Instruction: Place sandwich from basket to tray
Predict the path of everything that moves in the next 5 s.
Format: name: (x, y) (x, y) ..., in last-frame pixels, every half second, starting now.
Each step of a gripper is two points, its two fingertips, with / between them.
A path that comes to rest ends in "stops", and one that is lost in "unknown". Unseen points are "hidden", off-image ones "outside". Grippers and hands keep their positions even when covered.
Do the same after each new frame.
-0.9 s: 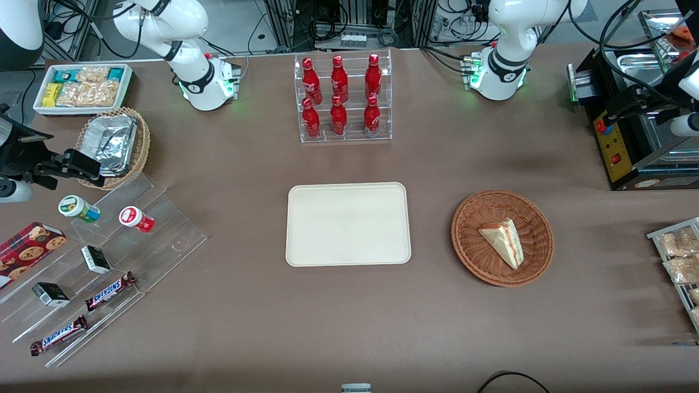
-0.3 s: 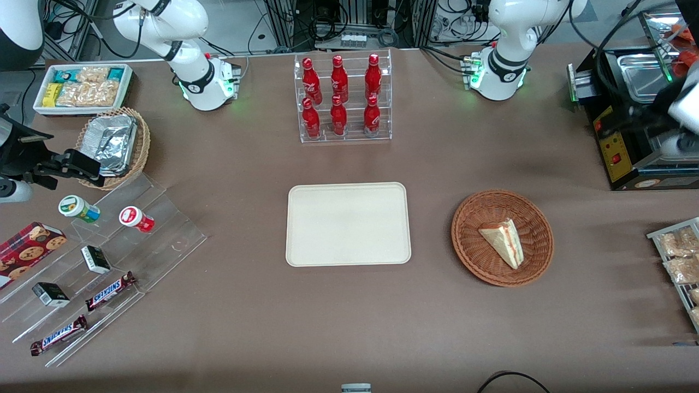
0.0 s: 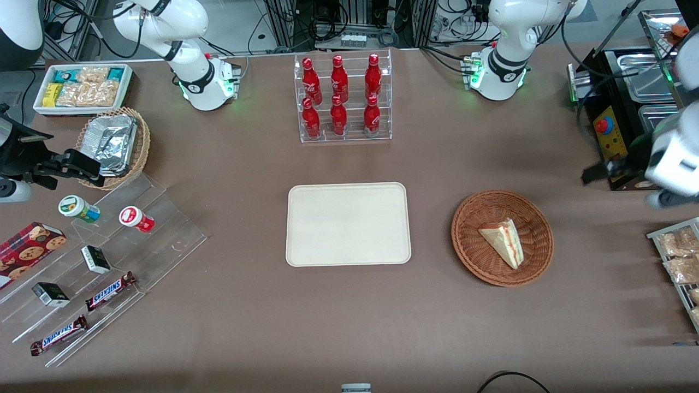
triangular sandwich: (503, 241) (503, 241) (503, 241) (503, 241) (506, 240) (480, 220) (404, 210) (358, 216) (345, 219) stops
gripper: (584, 182)/(623, 172) (539, 219)/(565, 201) (501, 228)/(526, 212) (495, 234)/(517, 219) (504, 231)/(511, 227) (489, 203)/(494, 201) (401, 185)/(406, 184) (350, 199)/(355, 199) (344, 205)/(350, 205) (347, 203)/(377, 197) (451, 172)/(492, 157)

